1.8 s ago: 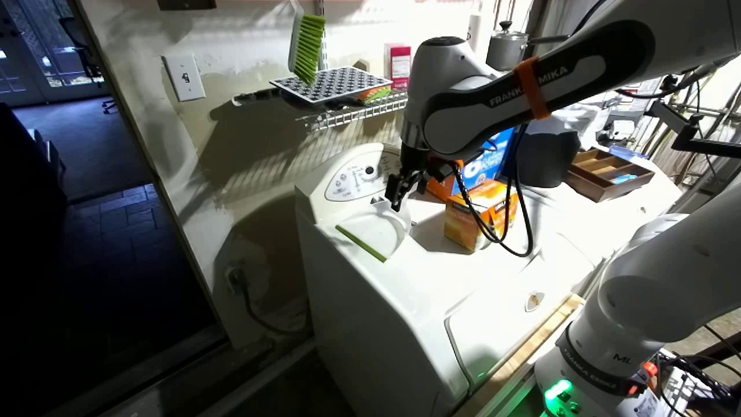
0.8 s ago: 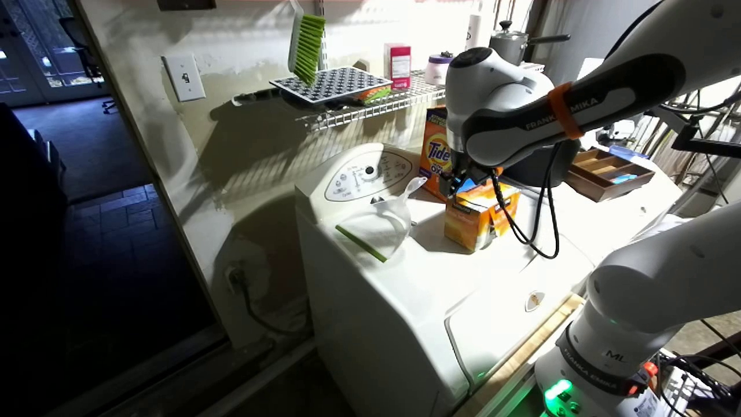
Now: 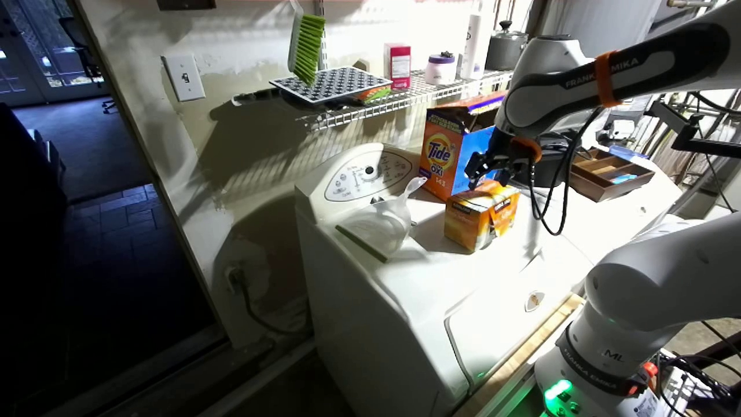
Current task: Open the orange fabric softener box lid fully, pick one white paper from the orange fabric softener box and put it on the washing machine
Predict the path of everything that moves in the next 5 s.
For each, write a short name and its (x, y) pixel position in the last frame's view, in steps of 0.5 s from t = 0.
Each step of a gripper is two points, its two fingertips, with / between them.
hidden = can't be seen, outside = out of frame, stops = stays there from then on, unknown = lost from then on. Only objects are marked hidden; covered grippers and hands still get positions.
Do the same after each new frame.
gripper: (502, 185)/(473, 188) (517, 202)/(491, 200) (526, 211)/(502, 210) (521, 214)/(504, 217) (523, 221)/(508, 224) (515, 224)/(501, 226) (507, 225)/(494, 226) (507, 223)/(493, 226) (517, 221)/(498, 226) (513, 217)/(495, 223) (501, 215)/(485, 219)

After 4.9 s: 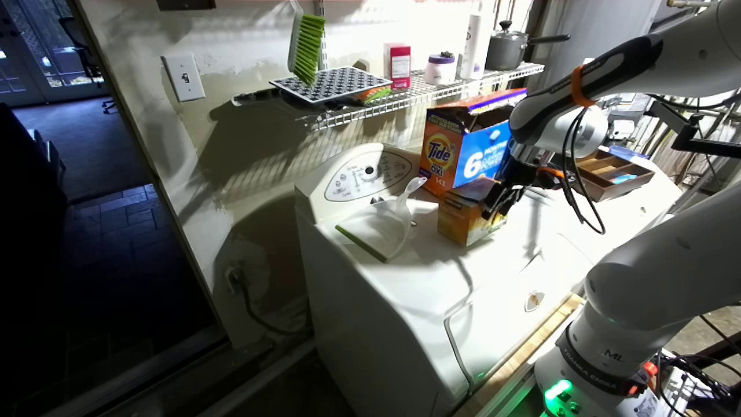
gripper: (502, 215)/(487, 219) (496, 211)/(480, 213) (493, 200)/(474, 198) (489, 180)/(469, 176) (472, 163)/(450, 160) (462, 158)/(439, 156) (459, 179)/(438, 181) (456, 199)/(441, 205) (457, 211)/(452, 215) (465, 215)/(465, 217) (477, 218)/(476, 221)

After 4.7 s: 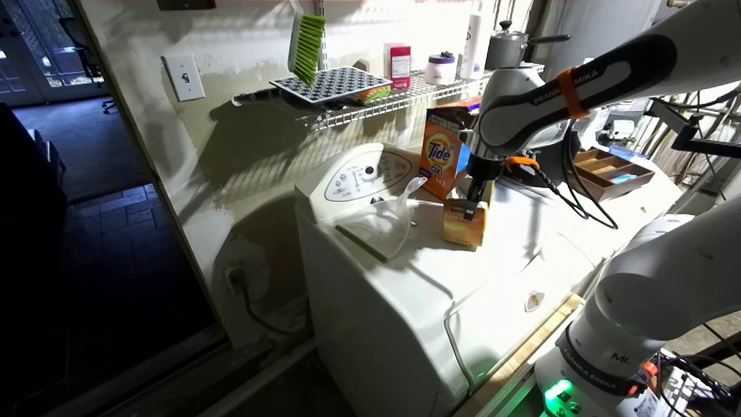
gripper: (469, 217)/(468, 218) (479, 214)/(477, 219) (488, 197)/(477, 209) (476, 182)/(458, 190) (456, 168)/(436, 171) (443, 156)/(421, 156) (436, 169)/(416, 171) (436, 175)/(417, 184) (432, 184)/(416, 195) (438, 195)/(423, 206) (439, 179)/(423, 191)

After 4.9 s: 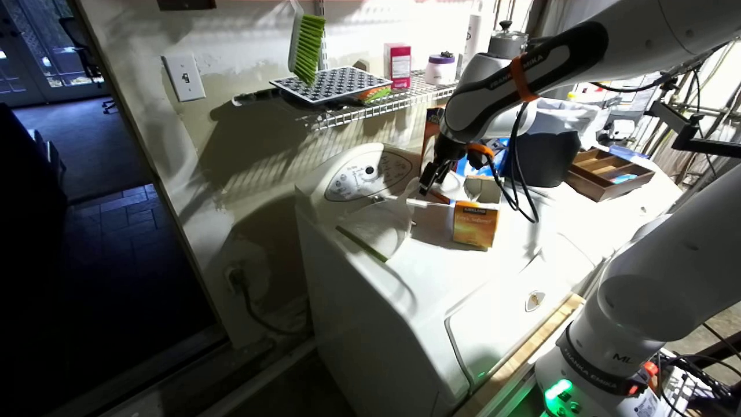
gripper: (438, 183)/(423, 194) (453, 175)/(432, 183) (482, 186)/(453, 186) (510, 184)/(477, 182) (512, 187)/(480, 185) (515, 197)/(484, 191) (503, 208)/(473, 199) (492, 214)/(468, 205) (481, 211)/(472, 208) (475, 206)/(475, 206) (477, 187)/(476, 187)

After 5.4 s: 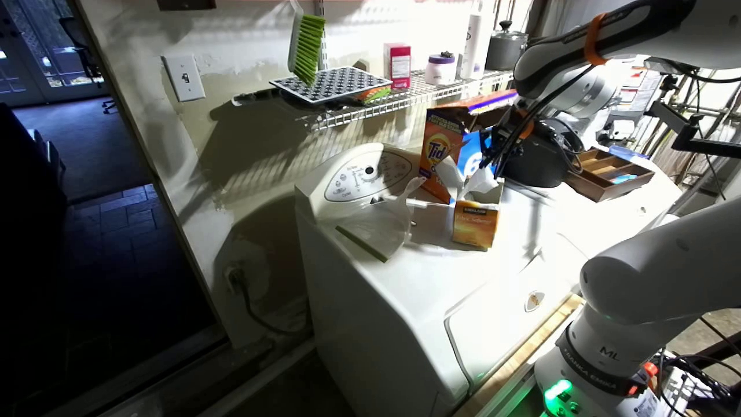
white paper sheet: (480, 183) (486, 170) (498, 173) (505, 174) (518, 171) (527, 173) (521, 171) (510, 178) (500, 177) (495, 176) (491, 179)
gripper: (482, 168)/(481, 168) (494, 149)/(494, 149) (509, 143)/(508, 143) (513, 150)/(512, 150) (535, 142)/(535, 142) (534, 148)/(534, 148) (528, 153)/(528, 153) (516, 160)/(515, 160) (517, 158)/(503, 156) (526, 156)/(499, 151) (533, 167)/(504, 164)

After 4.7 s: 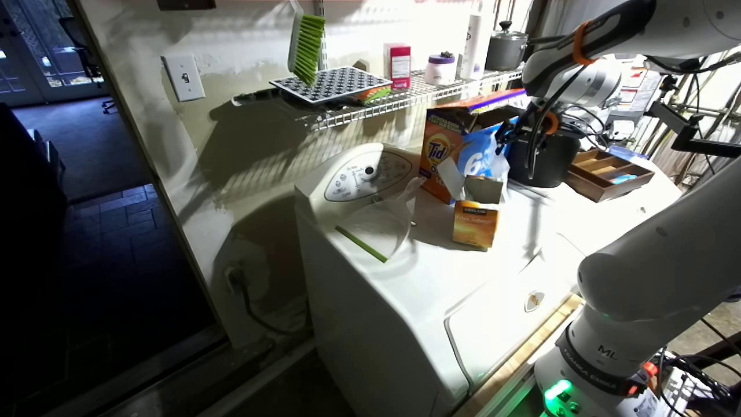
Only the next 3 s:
white paper sheet: (494, 176) (489, 180) (484, 185) (479, 189) hidden hidden hidden
gripper: (526, 159)/(498, 154) (538, 170)/(508, 169) (542, 170)/(512, 169) (507, 184)/(480, 175) (520, 166)/(492, 158) (538, 132)/(508, 127) (551, 124)/(516, 118)

